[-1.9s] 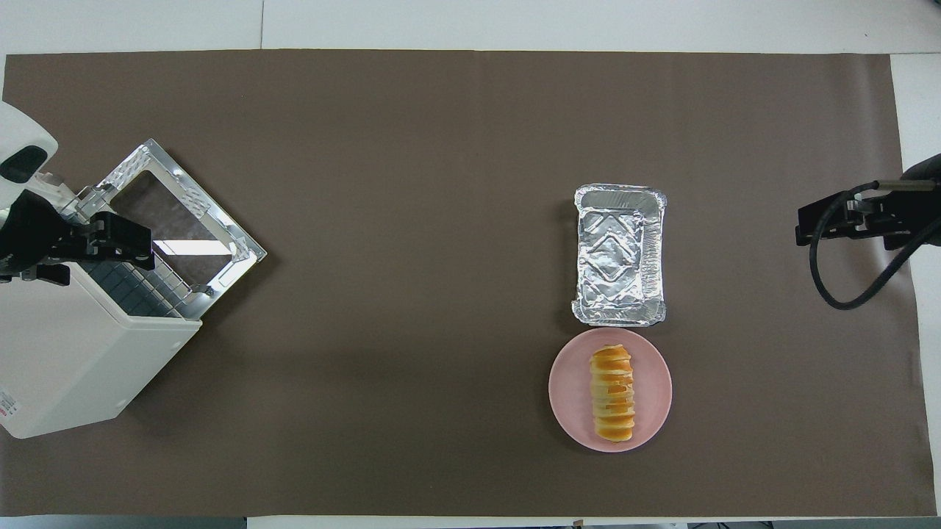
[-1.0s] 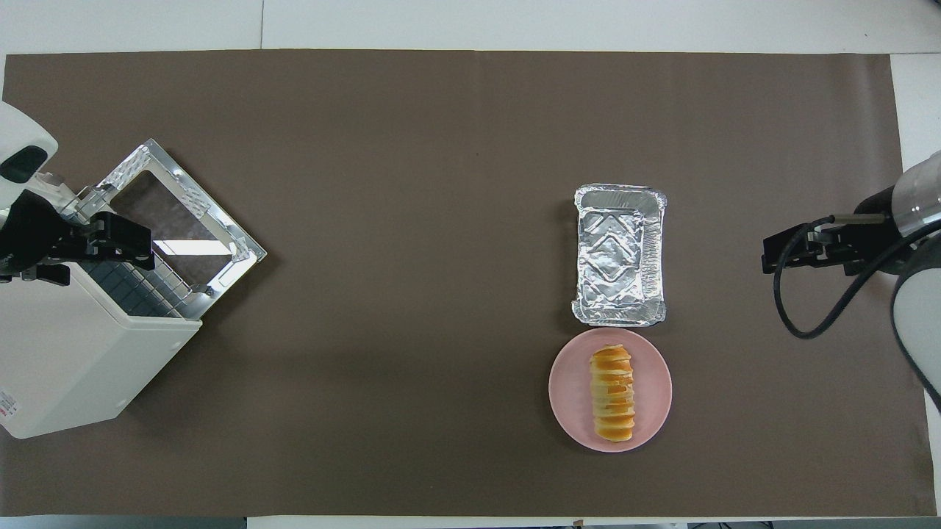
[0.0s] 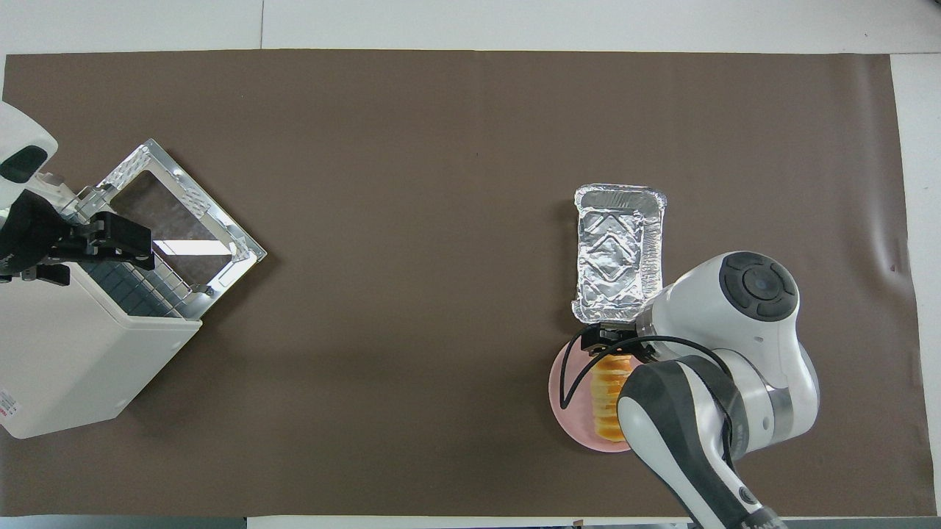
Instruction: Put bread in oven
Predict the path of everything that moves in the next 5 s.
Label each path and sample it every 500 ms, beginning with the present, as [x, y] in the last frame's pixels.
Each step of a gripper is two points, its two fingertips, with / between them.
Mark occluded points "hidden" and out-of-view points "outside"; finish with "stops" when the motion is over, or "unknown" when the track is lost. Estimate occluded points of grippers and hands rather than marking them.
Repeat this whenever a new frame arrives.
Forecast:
ridged golden bread roll: [612, 392] [612, 392] [612, 392] [609, 402] [652, 351] [671, 251] [617, 250] [602, 259] stops
robot's right gripper: [648, 358]/[593, 351] [638, 377]/[588, 368] [616, 379]/[603, 376] [611, 388]/[607, 387] [654, 338]/[649, 337] [678, 233]/[674, 232] [623, 230]/[619, 229] [606, 243]/[602, 242] [632, 239]/[594, 229] [692, 251]/[645, 240] [675, 273]/[642, 266]

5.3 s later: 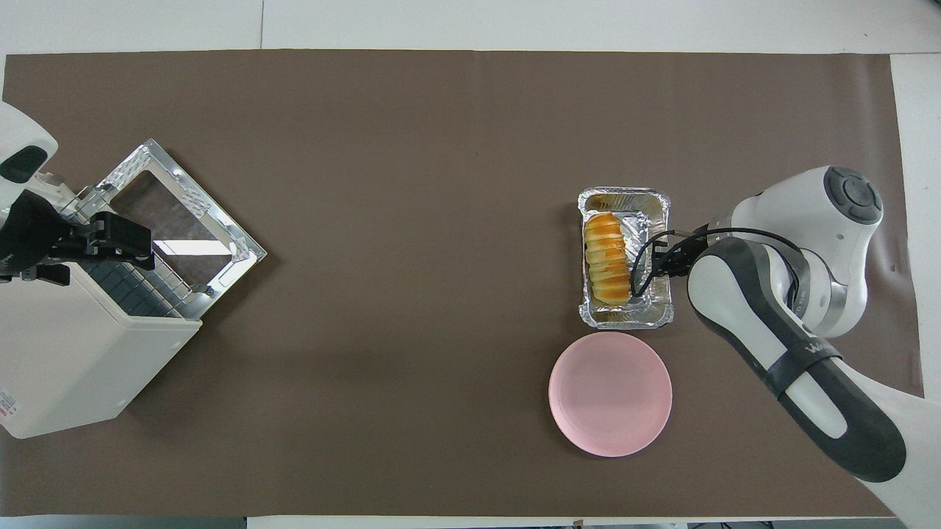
ridged golden bread roll: [606, 259] [580, 219] [448, 195] [398, 203] [400, 211] [404, 216] [404, 216] [404, 216] hidden hidden hidden
aluminium foil tray: [625, 257] [595, 216] [458, 193] [405, 201] [408, 208] [412, 213] [412, 213] [412, 213] [412, 213] [412, 214] [389, 210]
robot's left gripper: [145, 260]/[64, 275] [144, 260]/[64, 275] [145, 260]/[64, 275] [144, 260]/[64, 275] [144, 260]/[64, 275] [147, 256]/[67, 271] [280, 222]/[208, 222] [447, 212]/[388, 212] [470, 239]/[426, 241] [463, 237]/[436, 239] [450, 243]/[449, 243]
robot's right gripper: [663, 274]/[652, 271] [633, 235]/[632, 234] [495, 214]/[494, 214] [444, 220]/[443, 220] [450, 223]/[446, 223] [507, 200]/[459, 197] [678, 186]/[616, 194] [800, 213]/[729, 217] [831, 234]/[758, 235] [851, 230]/[776, 230] [882, 230]/[800, 231]

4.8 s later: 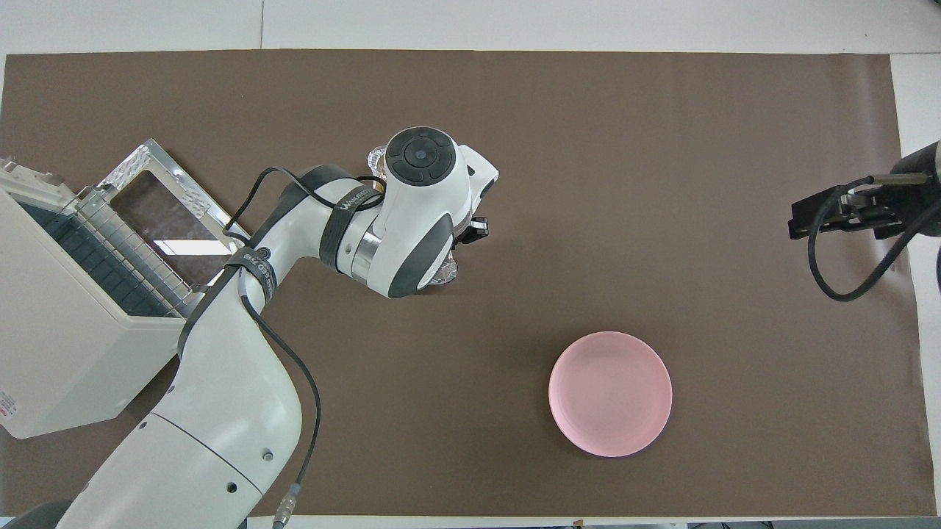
ridged golden bread roll: hidden [328, 201] [191, 206] [145, 230] [107, 255] [102, 266] stops
aluminium foil tray: [412, 215] [342, 199] [194, 206] [149, 229] [113, 249] [105, 257] stops
robot's left gripper: [449, 241]/[448, 241] [402, 206]/[401, 207] [246, 179]/[245, 180] [191, 197]/[190, 197] [161, 235]/[160, 236] [150, 249]/[149, 250] [146, 253]/[145, 254] [146, 255]/[145, 256] [157, 240]/[129, 261] [165, 203]/[109, 239] [144, 214]/[71, 239]
robot's right gripper: [873, 230]/[793, 230] [883, 231]/[801, 232] [893, 242]/[810, 236] [897, 245]/[814, 239] stops

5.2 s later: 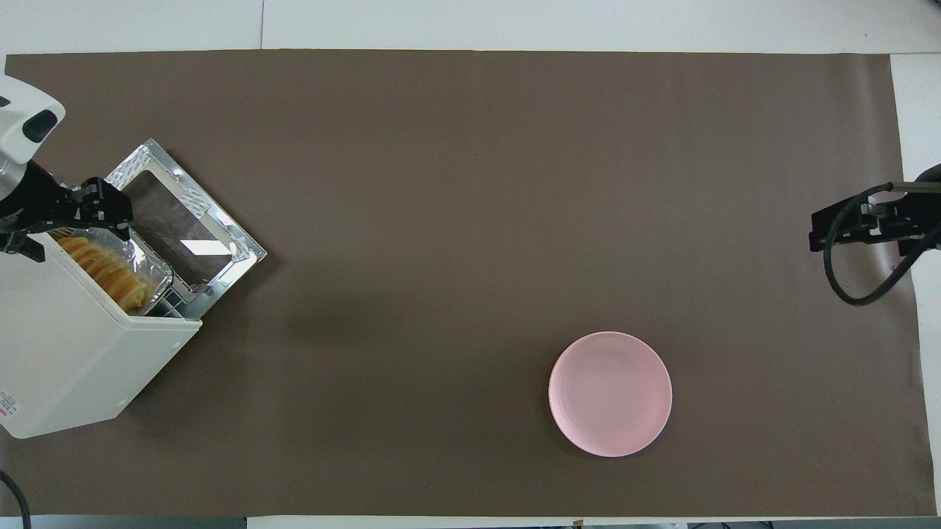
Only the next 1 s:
robot's left gripper: [118, 233]/[39, 253] [106, 255]/[26, 270] [133, 263]/[53, 272]

